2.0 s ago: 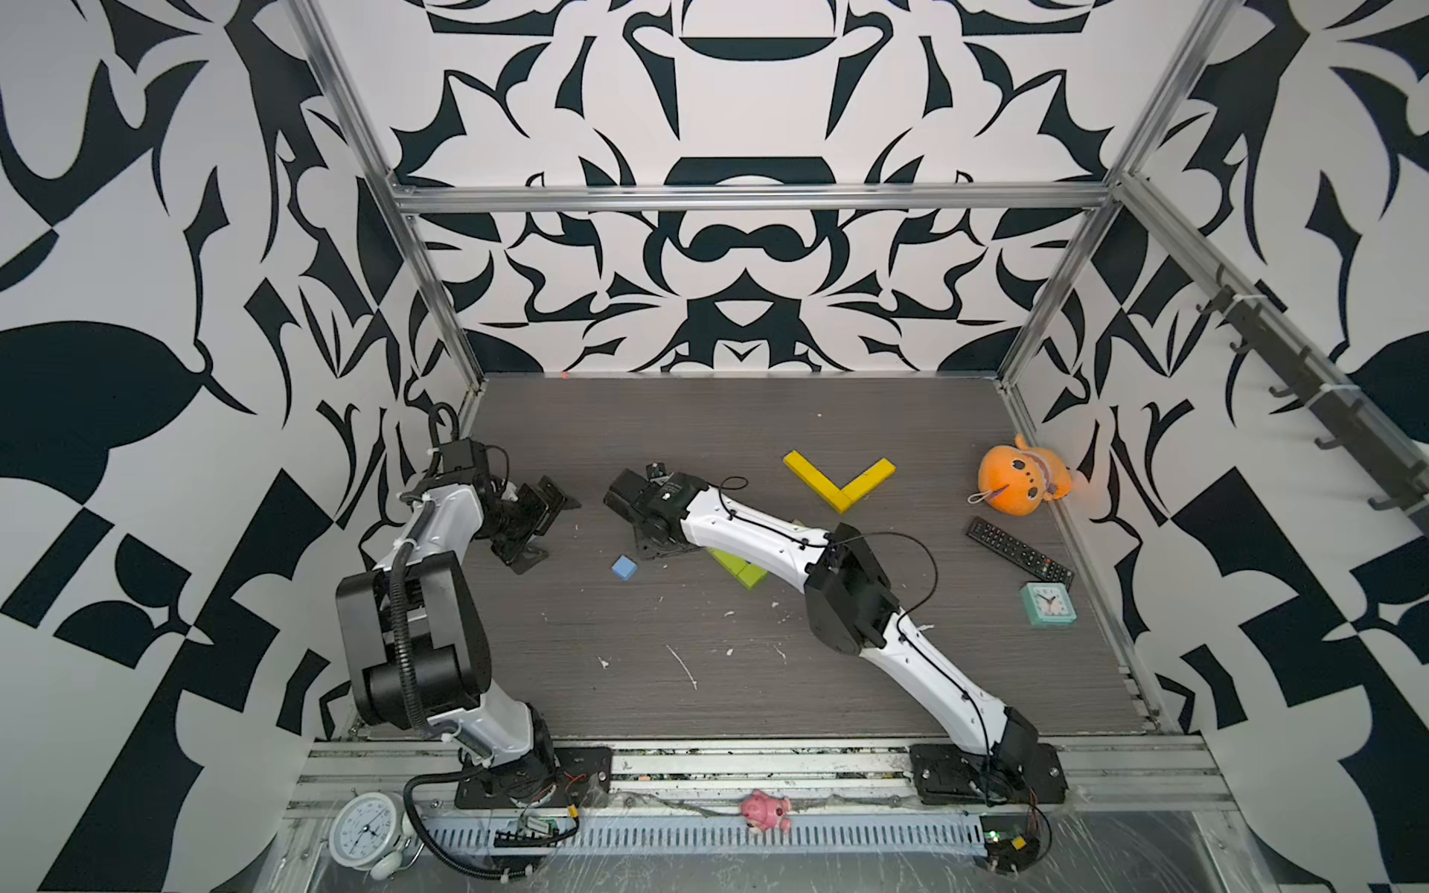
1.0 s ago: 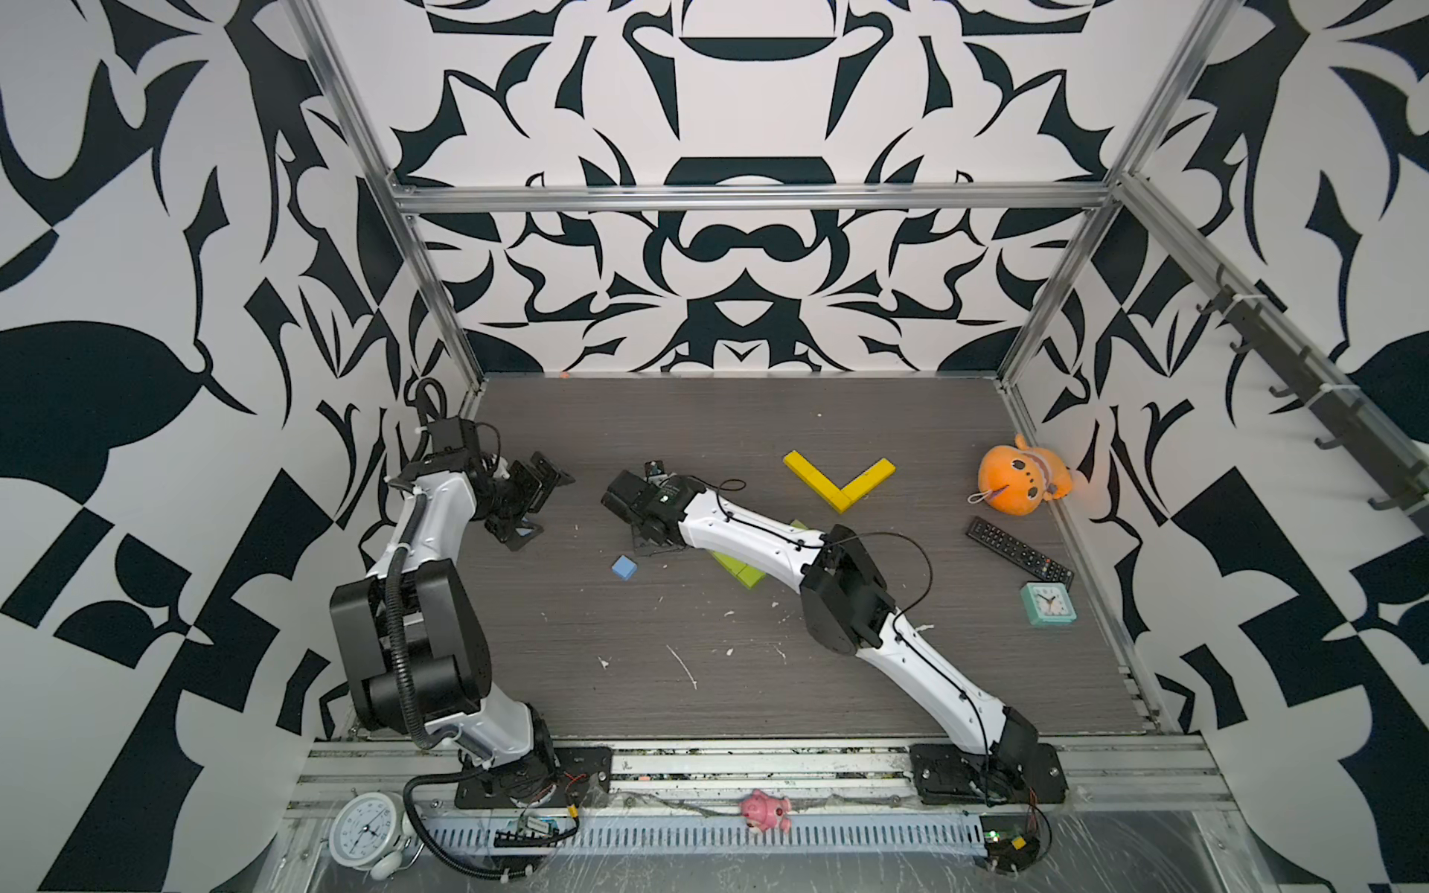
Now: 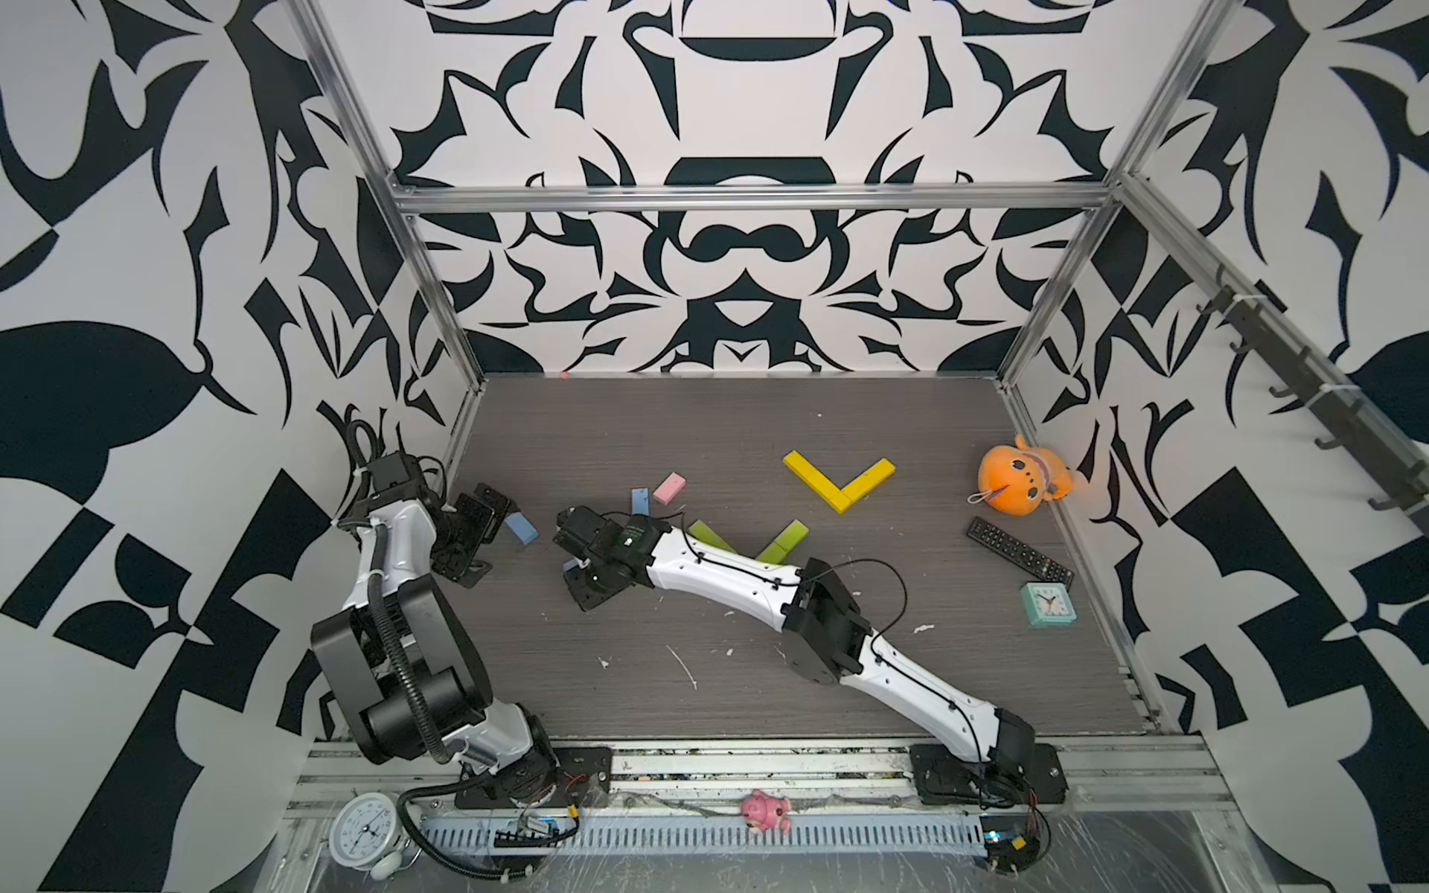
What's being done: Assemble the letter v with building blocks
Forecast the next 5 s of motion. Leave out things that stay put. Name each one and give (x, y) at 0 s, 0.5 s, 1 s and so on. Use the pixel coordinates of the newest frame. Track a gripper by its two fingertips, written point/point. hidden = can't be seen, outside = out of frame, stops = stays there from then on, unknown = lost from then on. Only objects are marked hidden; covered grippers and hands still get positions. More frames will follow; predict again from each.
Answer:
blue rectangular block: (578, 574) (580, 574) (580, 574) (583, 578) (564, 567) (551, 560) (544, 558) stops
left gripper: (487, 569)/(516, 509) (509, 578)/(543, 520) (558, 594)/(601, 554) (572, 592)/(601, 574) (552, 577)/(578, 561) (539, 569)/(564, 553) (533, 567)/(558, 549) stops
right gripper: (567, 580)/(585, 607) (580, 520)/(598, 556) (750, 480)/(759, 520) (753, 491)/(761, 531) (753, 491)/(761, 531) (738, 503)/(749, 542) (697, 531)/(715, 567) (674, 542)/(694, 578) stops

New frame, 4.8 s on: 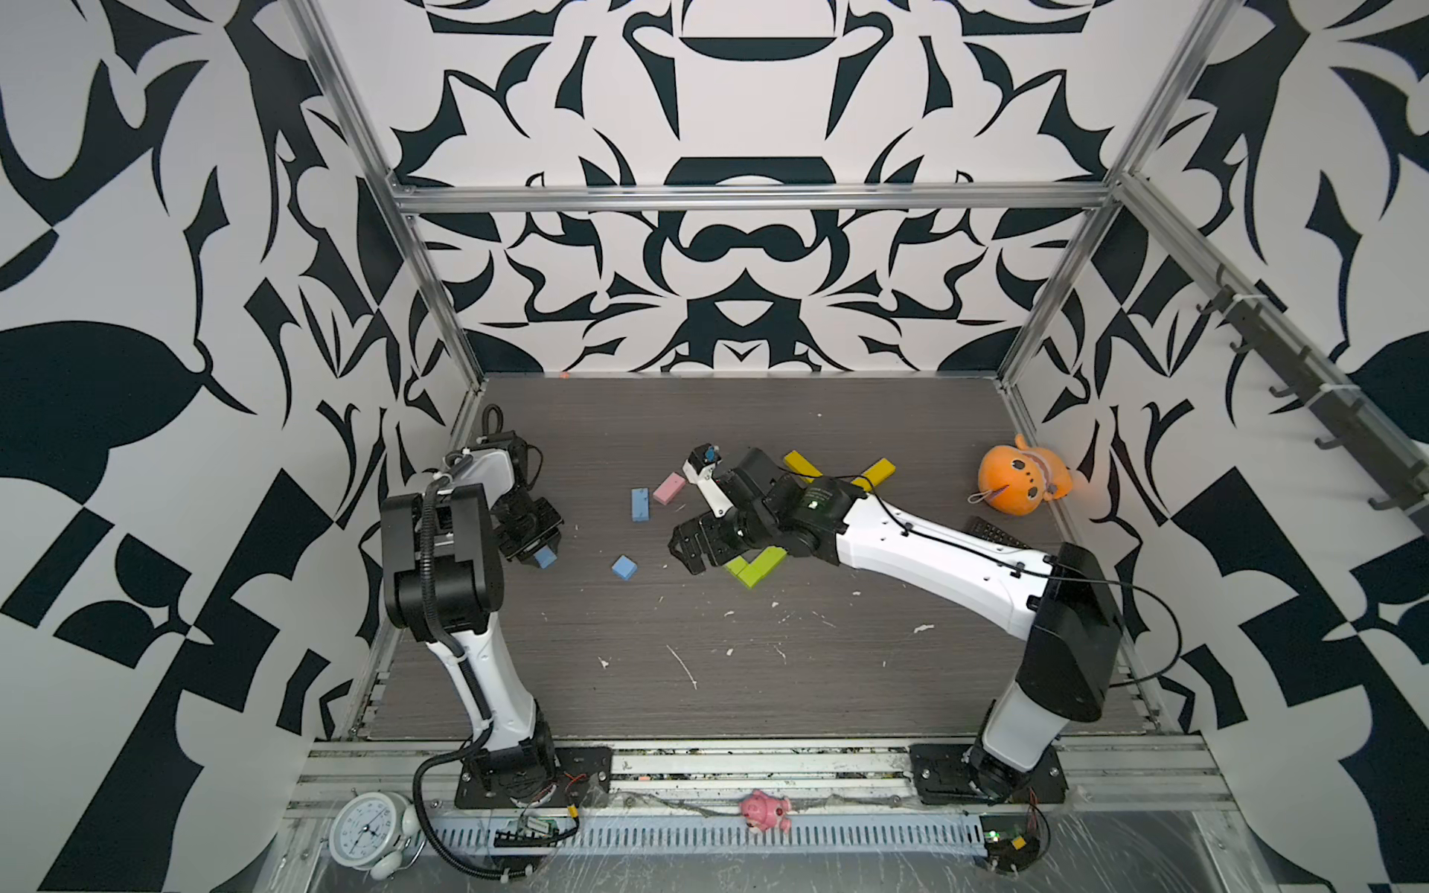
small blue cube: (623, 567) (623, 567) (623, 567) (623, 567) (623, 567) (623, 567) (623, 567) (623, 567) (623, 567) (624, 567) (580, 583)
left gripper: (529, 563)/(554, 545) (529, 560)/(554, 542) (529, 560)/(554, 542) (527, 560)/(552, 542) (527, 560)/(551, 542) (525, 562)/(554, 540) (532, 563)/(574, 529) (560, 572)/(609, 537) (601, 582)/(641, 556) (610, 572)/(638, 558) (569, 588)/(593, 573)
right gripper: (672, 538)/(692, 574) (670, 536)/(690, 572) (670, 536)/(690, 572) (670, 536)/(690, 572) (670, 536)/(690, 572) (670, 536)/(690, 572) (671, 533)/(691, 569) (687, 524)/(707, 560) (711, 518)/(731, 554) stops

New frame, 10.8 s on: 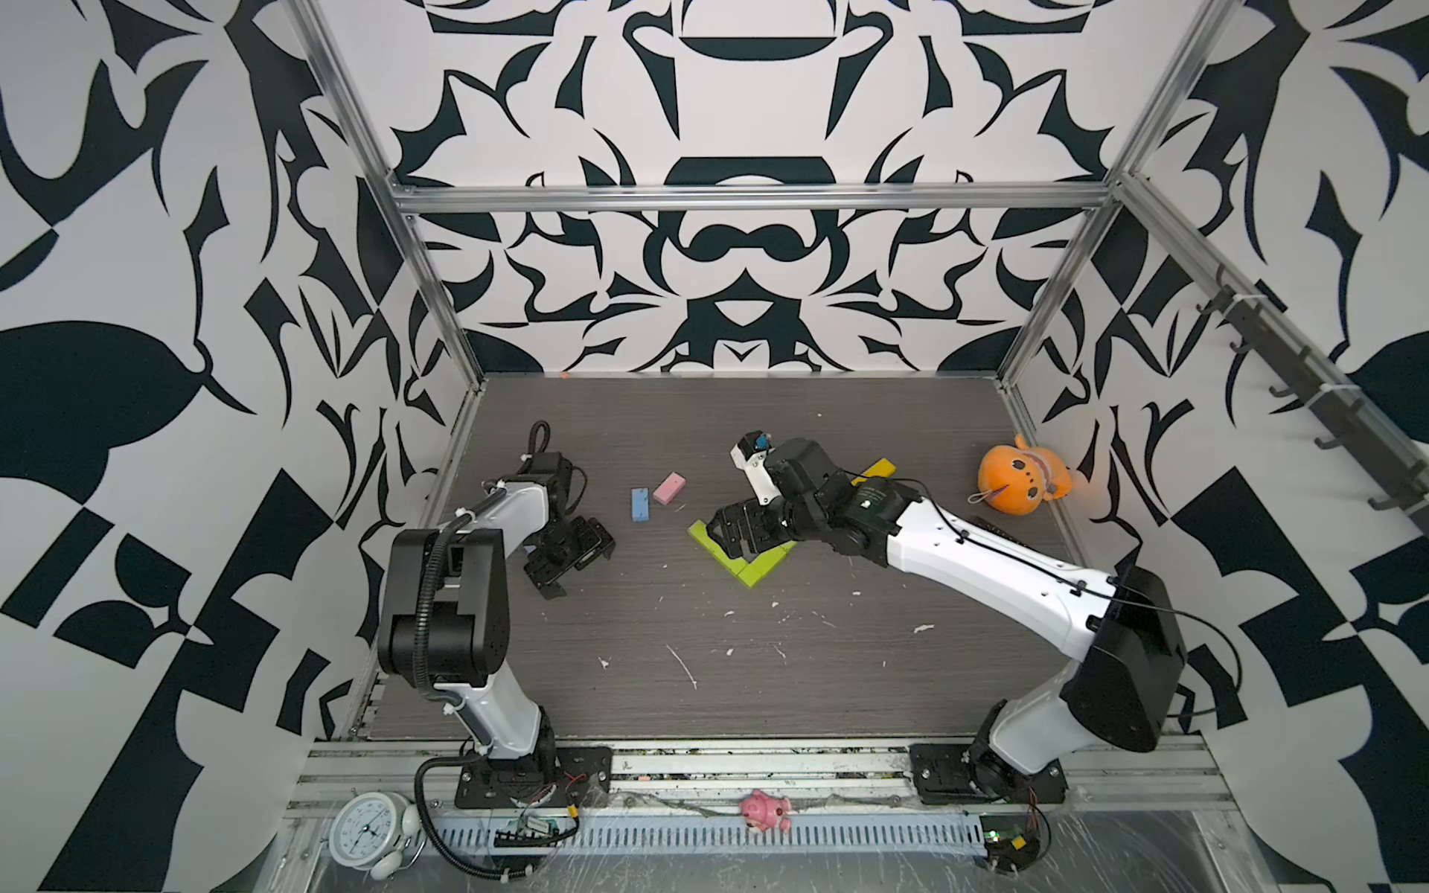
blue rectangular block: (639, 505) (639, 505) (639, 505) (639, 505) (639, 505) (639, 505) (639, 505) (641, 505) (640, 512) (613, 535) (589, 531)
left gripper: (558, 596)/(612, 551) (558, 588)/(611, 543) (556, 584)/(607, 538) (554, 583)/(607, 536) (555, 582)/(608, 535) (560, 545)/(610, 499) (580, 499)/(626, 468) (619, 509)/(659, 500) (627, 506)/(656, 510) (604, 524)/(630, 536) (580, 524)/(600, 538)
right gripper: (710, 522)/(732, 558) (710, 522)/(732, 558) (710, 522)/(732, 558) (710, 522)/(732, 558) (710, 522)/(732, 558) (698, 508)/(713, 545) (685, 488)/(691, 528) (699, 484)/(706, 526) (718, 488)/(724, 530) stops

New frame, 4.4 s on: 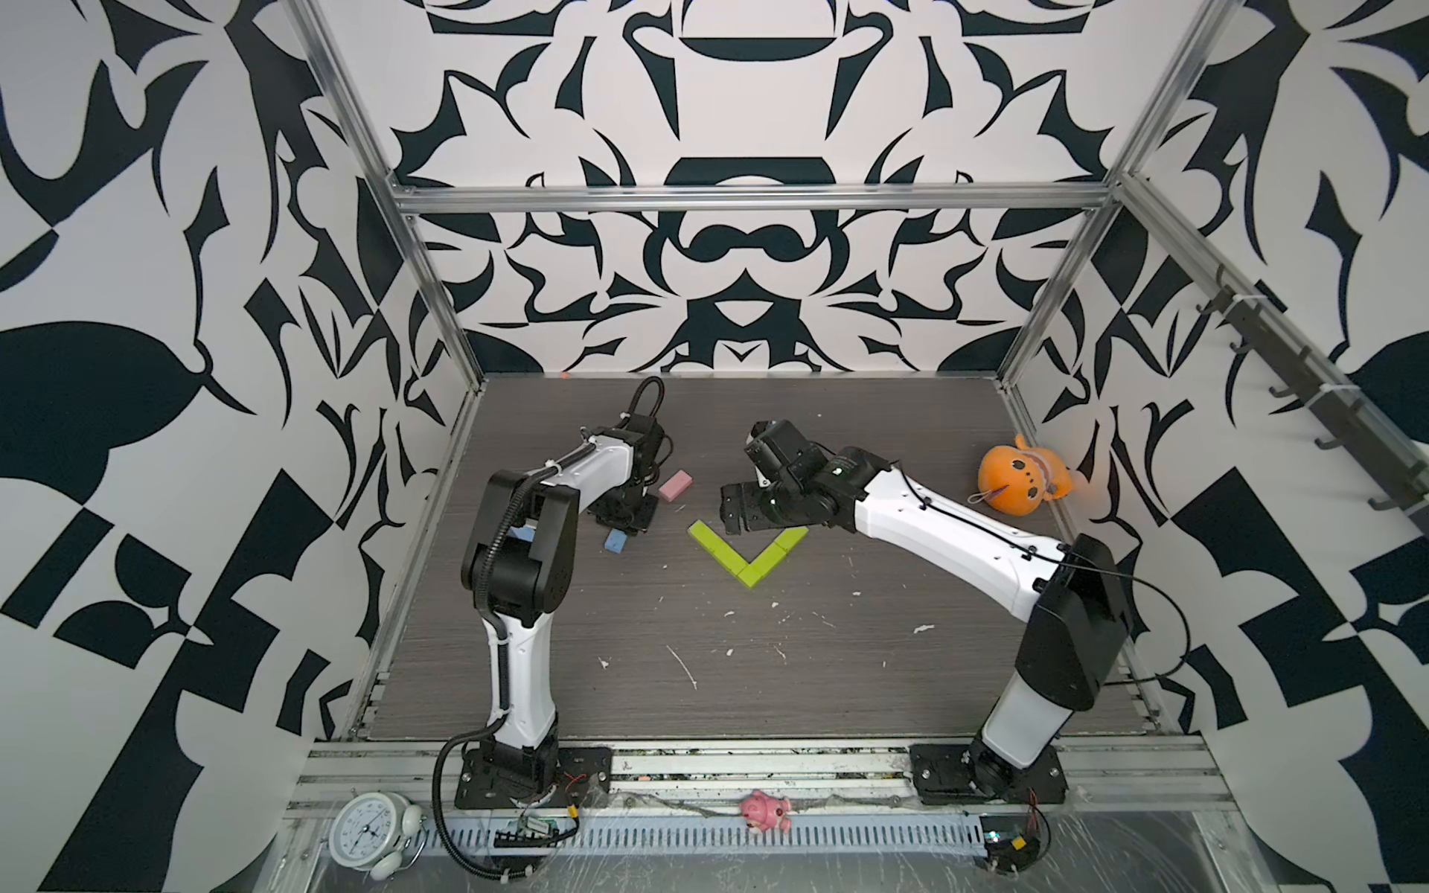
blue rectangular block: (616, 536) (589, 529) (589, 541) (584, 543) (577, 546) stops
left gripper: (607, 525)/(634, 536) (580, 522)/(601, 536) (577, 532)/(598, 547) (573, 534)/(593, 550) (567, 536)/(587, 552) stops

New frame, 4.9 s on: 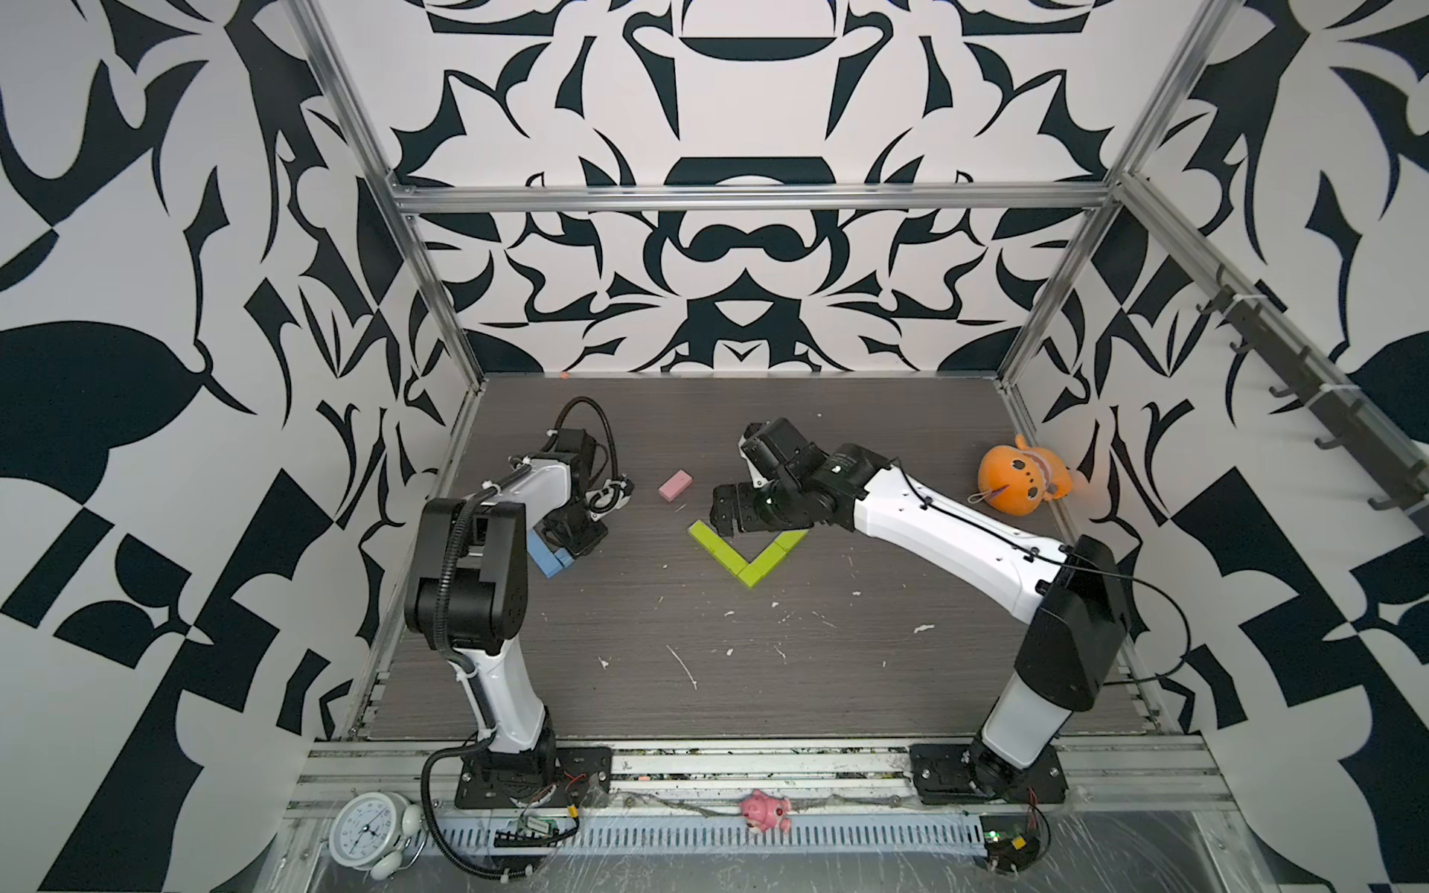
left gripper: (560, 540)/(580, 558) (560, 540)/(580, 558) (560, 540)/(580, 558) (557, 537)/(582, 560) (579, 497)/(613, 517) (612, 482)/(648, 503) (645, 476)/(683, 498) (669, 472)/(704, 494) (653, 480)/(676, 498) (632, 491)/(654, 509) (611, 504)/(632, 520)
right gripper: (712, 493)/(719, 536) (712, 493)/(719, 536) (712, 493)/(719, 536) (712, 493)/(719, 536) (727, 483)/(733, 525) (760, 471)/(764, 514) (797, 460)/(799, 504) (825, 452)/(825, 496) stops

